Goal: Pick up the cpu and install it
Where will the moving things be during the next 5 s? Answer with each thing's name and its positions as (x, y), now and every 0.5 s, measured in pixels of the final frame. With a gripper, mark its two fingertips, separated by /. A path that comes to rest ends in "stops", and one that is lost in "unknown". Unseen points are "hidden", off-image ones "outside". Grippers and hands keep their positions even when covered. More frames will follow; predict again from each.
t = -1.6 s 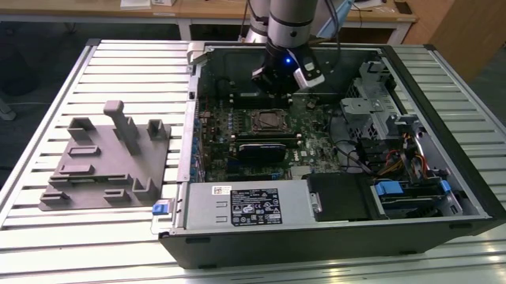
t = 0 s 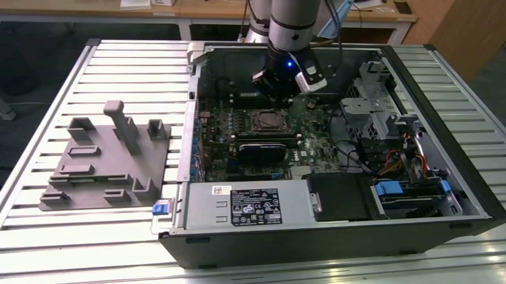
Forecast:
gripper: (276, 111)/(275, 111) (276, 108)/(276, 108) (277, 107)/(277, 107) (278, 111)/(277, 111) (278, 116)/(278, 116) (278, 119)/(278, 119) (278, 121)/(278, 121) (274, 121)/(274, 121) (273, 125)/(273, 125) (269, 126)/(269, 126) (263, 127)/(263, 127)

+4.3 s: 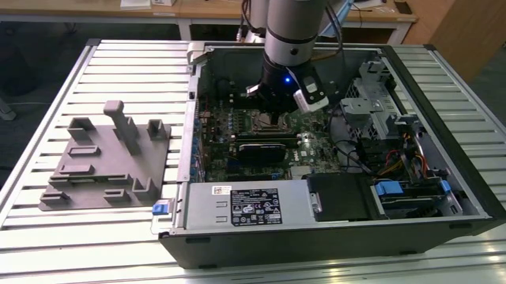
gripper: (272, 126)/(271, 126) (265, 126)/(264, 126) (262, 128)/(262, 128) (262, 129)/(262, 129) (261, 129)/(261, 129) (259, 130)/(259, 130) (259, 132)/(259, 132) (259, 133)/(258, 133) (258, 134)/(257, 134) (254, 134)/(254, 134) (252, 134)/(252, 134)

